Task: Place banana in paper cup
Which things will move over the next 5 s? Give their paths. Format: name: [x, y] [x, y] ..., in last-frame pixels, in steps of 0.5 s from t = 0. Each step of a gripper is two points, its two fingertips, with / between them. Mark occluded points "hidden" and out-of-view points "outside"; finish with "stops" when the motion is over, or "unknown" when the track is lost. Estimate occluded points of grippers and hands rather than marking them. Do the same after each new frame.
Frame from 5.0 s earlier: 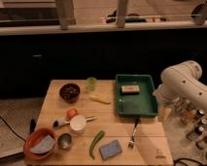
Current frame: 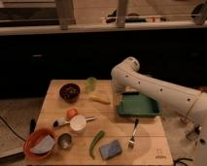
robot's right gripper: [117, 104]/[114, 85] [114, 105]/[111, 86] [111, 106]/[109, 87] [110, 107]/[107, 89] [109, 108]/[106, 91] [109, 109]/[106, 91] [109, 108]/[107, 91] [109, 108]/[107, 91] [109, 108]/[107, 91] [110, 108]/[108, 91] [108, 108]/[105, 91]

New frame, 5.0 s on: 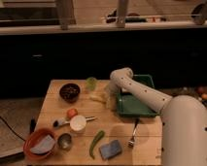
yellow banana: [100, 99] [99, 100] [97, 101] [96, 102] [95, 103] [94, 104] [92, 105] [91, 106] [90, 107] [89, 108] [87, 109]
robot's right gripper: [108, 108]/[105, 91] [105, 107]/[102, 95] [103, 102]/[103, 100] [104, 99]/[103, 98] [105, 95]/[104, 94] [105, 95]/[105, 94] [103, 95]/[102, 94] [101, 95]/[100, 94] [97, 97]/[97, 95] [96, 100]/[95, 99] [94, 106]/[93, 105]

